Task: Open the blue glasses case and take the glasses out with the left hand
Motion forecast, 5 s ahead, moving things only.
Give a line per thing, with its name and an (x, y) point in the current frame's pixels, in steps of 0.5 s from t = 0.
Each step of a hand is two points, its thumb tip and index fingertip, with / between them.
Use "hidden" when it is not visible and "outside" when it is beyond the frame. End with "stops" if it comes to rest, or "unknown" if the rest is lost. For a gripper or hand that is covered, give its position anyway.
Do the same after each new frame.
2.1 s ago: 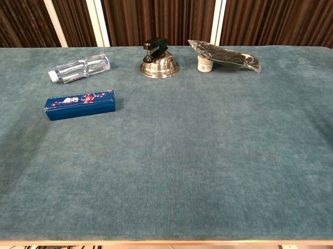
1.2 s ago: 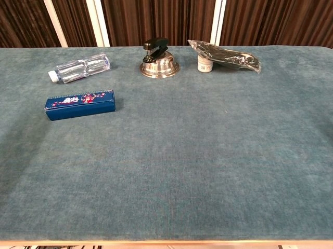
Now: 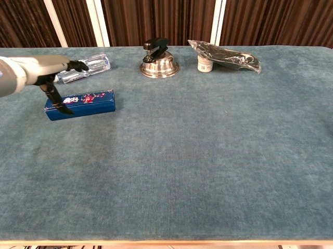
blue glasses case: (80, 105) (80, 105) (80, 106) (72, 110) (68, 112) stops
left robot hand: (73, 113)/(88, 70) (91, 124)/(105, 83) (93, 131)/(108, 90) (78, 134)/(95, 93) (73, 131)/(90, 89) (75, 113)/(90, 80) (71, 113)/(87, 82) (70, 113)/(86, 83) (71, 113)/(86, 84) (71, 112)/(86, 85) (71, 109)/(86, 84)

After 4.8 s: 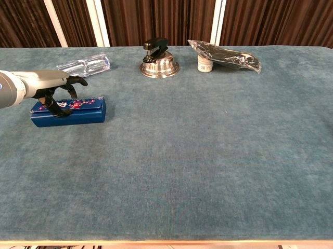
blue glasses case: (68, 112) (68, 111) (68, 111) (70, 107) (71, 105) (71, 106) (72, 107) (71, 108) (70, 110) (66, 120) (68, 132)
left robot hand: (72, 111)/(87, 85) (71, 107)/(86, 82) (71, 102)/(86, 83) (69, 93)/(84, 77) (68, 92)/(79, 70) (48, 89)/(61, 53) (21, 103)/(47, 68) (14, 127)/(46, 97) (18, 140)/(47, 112) (20, 151)/(50, 128) (49, 155)/(79, 135)

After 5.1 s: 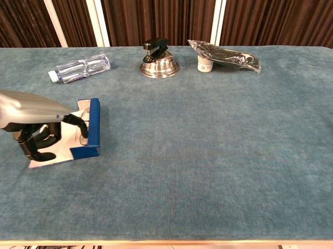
blue glasses case: (68, 134) (75, 140) (75, 140) (74, 140) (73, 141) (71, 142) (70, 144) (71, 146) stops
wire-frame glasses: (87, 126) (93, 125) (93, 125) (92, 125) (88, 125) (83, 125) (78, 127) (74, 129) stops
left robot hand: (55, 156)/(85, 137) (69, 140)/(96, 120) (75, 121)/(101, 96) (79, 118)/(102, 94) (65, 122)/(88, 101) (48, 126)/(72, 107) (34, 133)/(60, 112) (25, 139)/(53, 117) (19, 135)/(49, 104) (48, 115)/(68, 86) (67, 113)/(81, 90)

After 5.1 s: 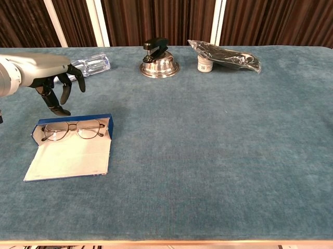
blue glasses case: (71, 147) (71, 147) (71, 147) (71, 147) (71, 147) (71, 148) (70, 148) (69, 150) (67, 149) (63, 147) (65, 131)
wire-frame glasses: (73, 130) (73, 130) (73, 130) (73, 130) (73, 130) (72, 130) (72, 131) (71, 132) (71, 131) (70, 128) (69, 112)
left robot hand: (70, 114)/(83, 91) (69, 117)/(84, 96) (70, 119)/(86, 96) (72, 124)/(88, 103) (73, 122)/(84, 110) (74, 122)/(81, 116) (74, 122)/(80, 117) (75, 124)/(79, 118) (74, 123)/(79, 117) (73, 120)/(79, 115) (72, 104)/(77, 98)

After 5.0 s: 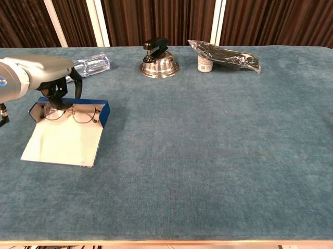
blue glasses case: (66, 131) (60, 121) (54, 119) (52, 123) stops
wire-frame glasses: (70, 113) (66, 103) (60, 106) (54, 128) (52, 131) stops
left robot hand: (72, 104)/(78, 99) (69, 94)/(74, 89) (64, 94)/(69, 89) (61, 98)/(66, 93) (58, 98)/(64, 90) (53, 105)/(63, 85) (47, 99)/(59, 73) (39, 111)/(50, 89) (34, 124)/(42, 112) (43, 128)/(48, 120) (49, 129)/(53, 122)

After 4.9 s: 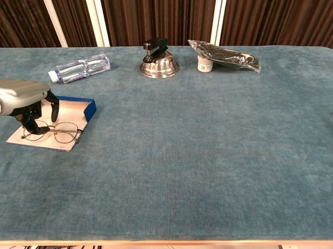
wire-frame glasses: (51, 132) (51, 132) (51, 132) (51, 132) (50, 131) (54, 129) (66, 118) (93, 113) (125, 114) (136, 122) (138, 123)
left robot hand: (49, 129)/(54, 121) (48, 128)/(51, 122) (49, 129)/(52, 124) (51, 129)/(52, 126) (51, 127)/(52, 126) (53, 125)/(54, 124) (62, 114)/(63, 113) (89, 108)/(90, 107) (122, 110)/(123, 108) (133, 119)/(135, 117) (130, 116)/(134, 101)

